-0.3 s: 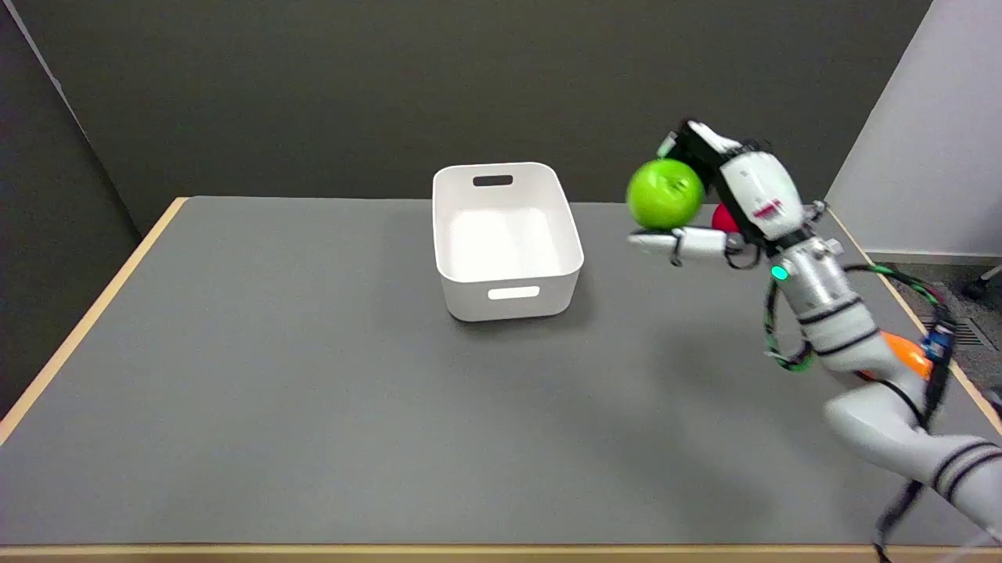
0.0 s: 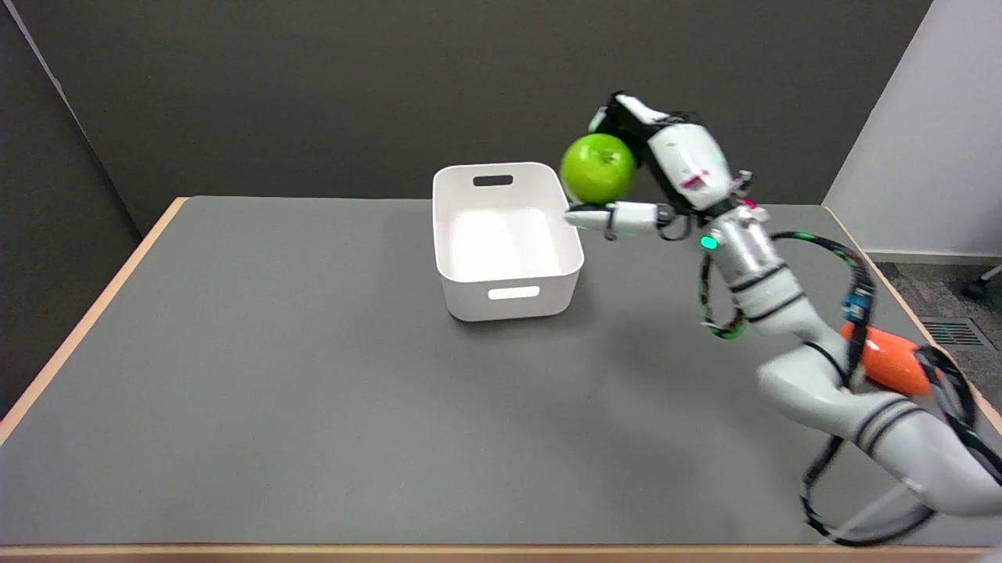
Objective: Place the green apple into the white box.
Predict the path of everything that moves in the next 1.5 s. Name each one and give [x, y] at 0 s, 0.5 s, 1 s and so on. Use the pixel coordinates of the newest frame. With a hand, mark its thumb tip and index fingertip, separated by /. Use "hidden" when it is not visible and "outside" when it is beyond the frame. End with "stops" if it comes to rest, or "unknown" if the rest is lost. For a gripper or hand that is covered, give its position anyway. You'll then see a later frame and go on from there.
green apple: [598, 169] [524, 191] [506, 221] [512, 205]
robot hand: [565, 216]/[593, 128] [499, 230]/[521, 159] [484, 255]/[507, 191] [478, 225]/[481, 163]

